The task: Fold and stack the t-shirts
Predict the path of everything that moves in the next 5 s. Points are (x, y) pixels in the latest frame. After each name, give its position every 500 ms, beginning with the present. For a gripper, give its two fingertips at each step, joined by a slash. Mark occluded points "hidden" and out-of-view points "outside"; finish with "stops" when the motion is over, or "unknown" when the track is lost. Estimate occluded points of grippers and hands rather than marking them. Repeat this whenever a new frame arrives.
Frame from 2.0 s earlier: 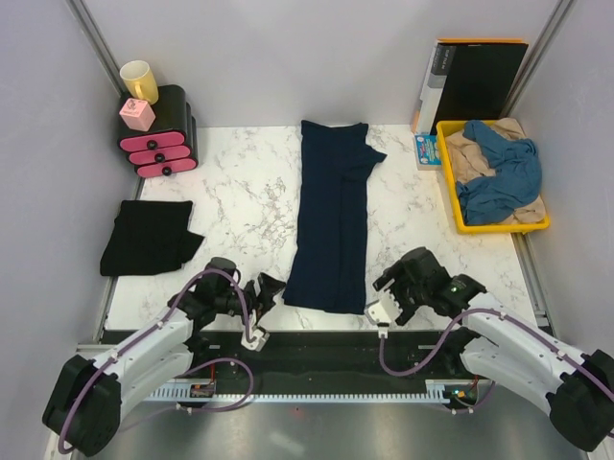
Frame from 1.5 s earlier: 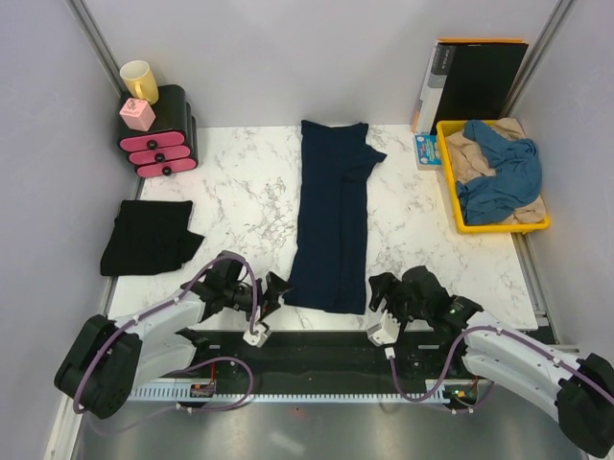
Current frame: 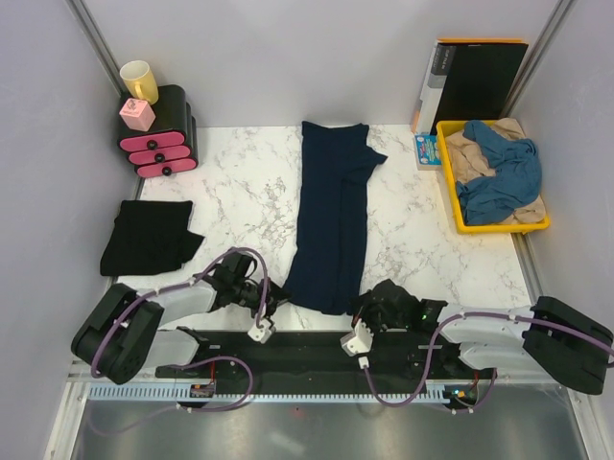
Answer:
navy t-shirt: (334, 216) (334, 211) (335, 203) (335, 204) (333, 228) (334, 227) (334, 220) (334, 215) (335, 212) stops
robot's left gripper: (291, 297)/(291, 297) (298, 283)/(298, 283) (298, 269)/(298, 269) (295, 261)/(295, 261) (285, 308)/(285, 308) (295, 296)/(295, 296) (306, 267)/(306, 267) (306, 253)/(306, 253) (309, 241)/(309, 241) (309, 233)/(309, 233) (310, 216)/(308, 219)
robot's right gripper: (348, 303)/(348, 303) (343, 291)/(343, 291) (350, 275)/(350, 275) (348, 265)/(348, 265) (353, 305)/(353, 305) (351, 305)/(351, 305) (354, 275)/(354, 275) (354, 250)/(354, 250) (357, 232)/(357, 232) (357, 217)/(357, 216) (357, 224)/(357, 205)

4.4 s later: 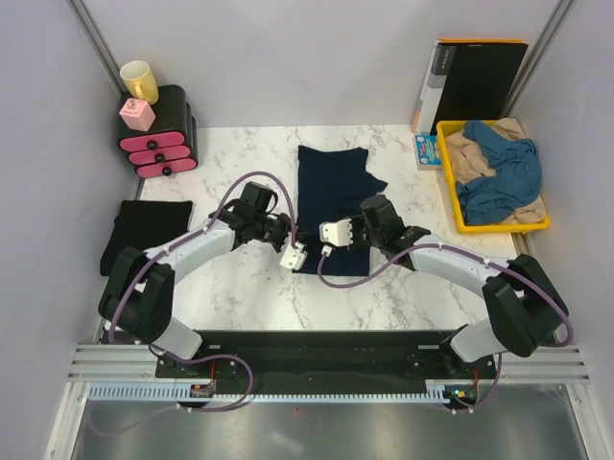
navy t-shirt: (335, 209) (335, 209) (335, 209) (335, 209) (335, 209) (335, 209) (335, 209) (335, 209) (335, 208) (335, 207) (327, 219)
robot's left gripper: (309, 234)/(309, 234) (311, 219)/(310, 221) (310, 199)/(304, 225) (294, 200)/(291, 227) (296, 271)/(284, 297) (307, 253)/(296, 278) (310, 248)/(299, 272) (307, 253)/(298, 271) (302, 263)/(302, 263) (299, 256)/(299, 256) (291, 254)/(291, 254)
robot's right gripper: (357, 219)/(357, 219) (357, 224)/(356, 208) (364, 213)/(368, 194) (367, 229)/(369, 213) (366, 287)/(363, 270) (363, 289)/(360, 272) (357, 277)/(355, 267) (358, 277)/(357, 269) (359, 274)/(359, 274) (361, 269)/(361, 269) (364, 264)/(364, 264)

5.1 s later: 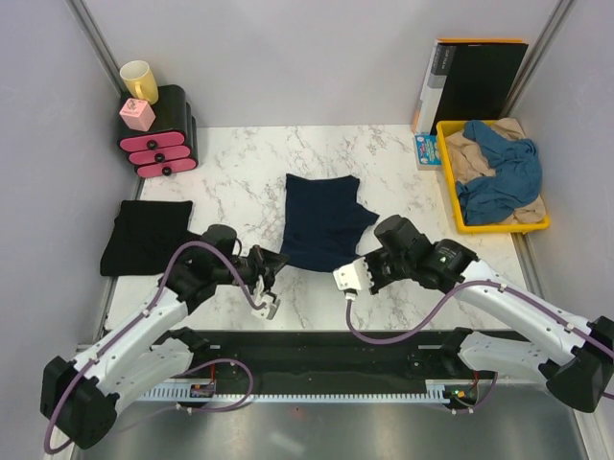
navy t-shirt: (324, 222) (323, 226) (321, 230) (320, 234) (320, 233) (321, 231) (321, 228) stops
robot's left gripper: (288, 259)/(288, 259) (283, 279)/(283, 279) (294, 261)/(294, 261) (293, 245)/(293, 245) (292, 220)/(292, 220) (291, 213)/(291, 213) (290, 212)/(290, 212) (285, 192)/(280, 220) (276, 180)/(276, 210) (304, 209)/(304, 209) (301, 200)/(301, 200)
robot's right gripper: (363, 266)/(363, 266) (361, 278)/(361, 278) (358, 249)/(358, 249) (353, 222)/(353, 222) (349, 203)/(349, 203) (342, 197)/(342, 197) (345, 192)/(345, 192) (352, 189)/(352, 175) (359, 177)/(359, 177) (343, 190)/(343, 190) (347, 198)/(347, 198)

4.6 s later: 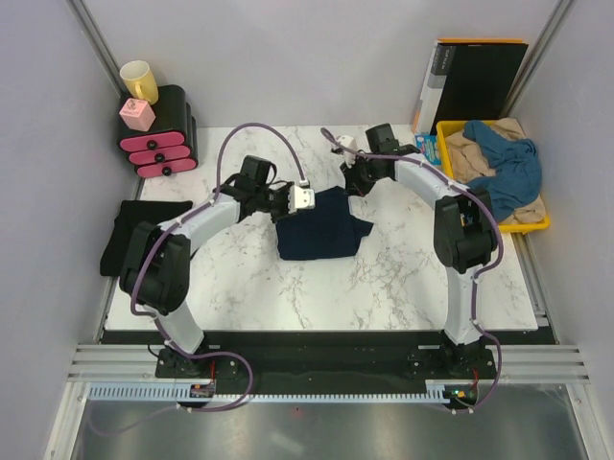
robot's left gripper: (303, 211)/(303, 211) (299, 202)/(299, 202) (296, 227)/(296, 227) (290, 228)/(290, 228) (284, 202)/(286, 206) (250, 227)/(267, 236) (251, 219)/(268, 227) (249, 218)/(266, 225) (250, 211)/(266, 219) (251, 210)/(261, 229) (262, 214)/(261, 244)
robot's right gripper: (346, 194)/(346, 194) (343, 197)/(343, 197) (337, 204)/(337, 204) (339, 208)/(339, 208) (342, 199)/(349, 189) (342, 266)/(340, 240) (316, 274)/(312, 249) (293, 263)/(292, 245) (298, 253)/(298, 253) (300, 244)/(300, 244) (302, 246)/(302, 246)

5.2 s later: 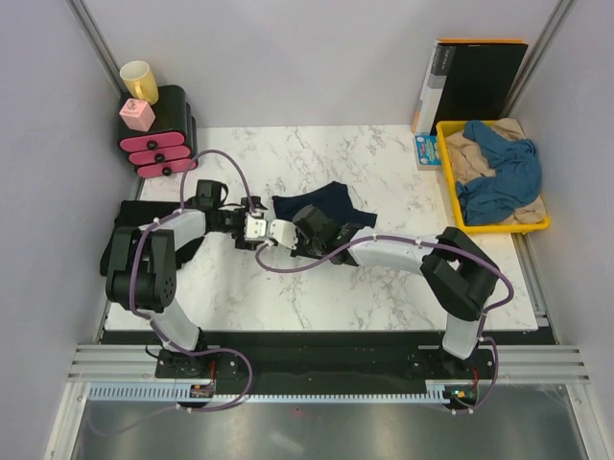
robot's left gripper: (269, 210)/(266, 240) (270, 193)/(276, 217) (283, 210)/(290, 205) (275, 225)/(284, 213) (270, 233)/(283, 220) (273, 225)/(286, 211) (278, 220)/(289, 204) (282, 225)/(293, 208) (280, 228)/(292, 210) (280, 225)/(293, 208) (281, 221)/(293, 205)
robot's right gripper: (307, 244)/(307, 244) (302, 239)/(302, 239) (302, 238)/(302, 238) (303, 232)/(303, 232) (300, 223)/(300, 223) (299, 223)/(299, 223) (299, 227)/(299, 227) (296, 225)/(296, 225) (295, 222)/(295, 222) (294, 224)/(294, 224) (289, 225)/(289, 225)

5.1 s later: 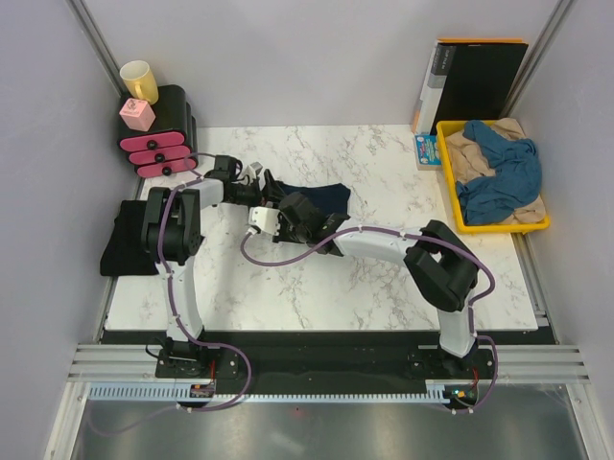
navy t-shirt: (316, 214) (316, 214) (313, 217) (289, 221) (238, 224) (198, 224) (180, 225) (163, 226) (154, 230) stops
robot's left gripper: (282, 221)/(294, 204) (292, 213)/(292, 213) (290, 213)/(290, 213) (264, 212)/(264, 212) (221, 213)/(221, 213) (166, 214)/(166, 214) (141, 220)/(141, 220) (128, 222)/(128, 222) (121, 229)/(121, 229) (96, 228)/(128, 228) (119, 203)/(149, 203)
robot's right gripper: (287, 225)/(287, 225) (285, 232)/(287, 222) (291, 231)/(298, 201) (340, 189)/(358, 162) (349, 193)/(366, 165) (352, 195)/(368, 166) (351, 195)/(368, 166) (351, 197)/(367, 168) (350, 197)/(366, 168) (350, 198)/(365, 169) (348, 202)/(364, 172)

